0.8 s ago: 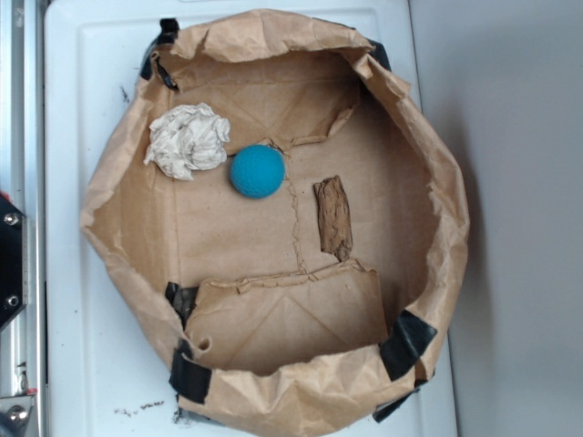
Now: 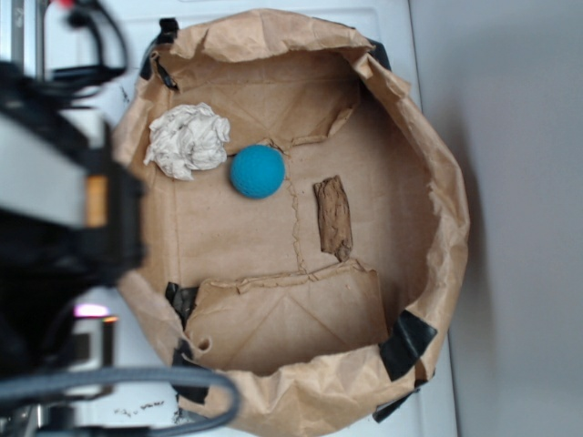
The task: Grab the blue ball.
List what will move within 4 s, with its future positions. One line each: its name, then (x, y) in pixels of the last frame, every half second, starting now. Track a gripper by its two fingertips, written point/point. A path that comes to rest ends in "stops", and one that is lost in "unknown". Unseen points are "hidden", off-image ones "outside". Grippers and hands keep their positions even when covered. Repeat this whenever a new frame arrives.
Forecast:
blue ball: (257, 171) hidden hidden hidden hidden (257, 171) (260, 171) (249, 161) (242, 155)
black robot gripper: (18, 250)/(114, 250) (102, 228)/(196, 228) (187, 205)/(278, 205) (199, 188)/(281, 190) (211, 172)/(285, 174) (225, 162)/(290, 168) (237, 168)/(288, 177) (220, 157)/(280, 162) (210, 151)/(275, 153)

